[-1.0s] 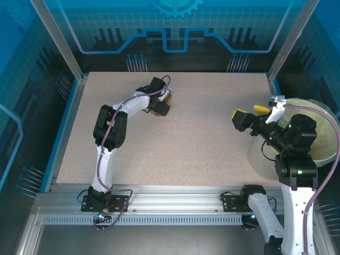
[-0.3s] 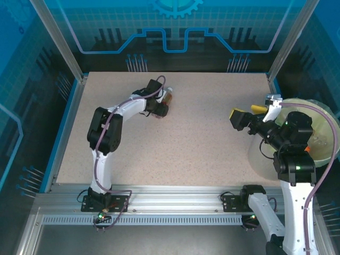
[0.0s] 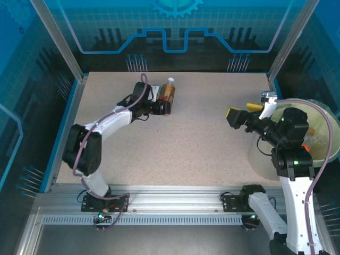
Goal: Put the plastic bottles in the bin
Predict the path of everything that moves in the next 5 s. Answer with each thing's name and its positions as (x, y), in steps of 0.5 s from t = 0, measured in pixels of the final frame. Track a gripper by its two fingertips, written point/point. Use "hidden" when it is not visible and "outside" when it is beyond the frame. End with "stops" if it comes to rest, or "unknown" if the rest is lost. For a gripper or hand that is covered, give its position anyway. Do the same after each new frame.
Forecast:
plastic tea bottle with red and gold label: (167, 97) (184, 106) (200, 102) (203, 104) (205, 107) (220, 105) hidden (321, 117) (326, 122) (326, 130) (321, 137)
robot's left gripper: (160, 107)/(169, 107) (179, 118)/(184, 116) (195, 115)/(196, 116) (200, 118)/(200, 119) (200, 118)/(200, 120) (191, 115)/(199, 118) (178, 113)/(191, 115) (177, 110)/(191, 111) (178, 113)/(193, 112) (176, 113)/(191, 112) (174, 114)/(189, 113)
robot's right gripper: (229, 107)/(246, 105) (209, 110)/(225, 106) (195, 106)/(207, 103) (193, 101)/(201, 99) (194, 101)/(201, 100) (205, 103)/(215, 101) (250, 89)/(267, 88) (303, 100)/(321, 100) (320, 111)/outside (299, 112)/(328, 115) (285, 118)/(312, 123)

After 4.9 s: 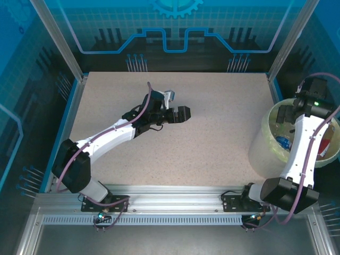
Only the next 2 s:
robot's left gripper: (174, 114)/(189, 113) (163, 111)/(179, 109) (120, 106)/(138, 101) (86, 124)/(104, 112) (90, 129)/(108, 122)
robot's right gripper: (285, 119)/(312, 123) (278, 105)/(307, 109) (240, 85)/(264, 84) (206, 98)/(225, 93) (211, 120)/(229, 116)

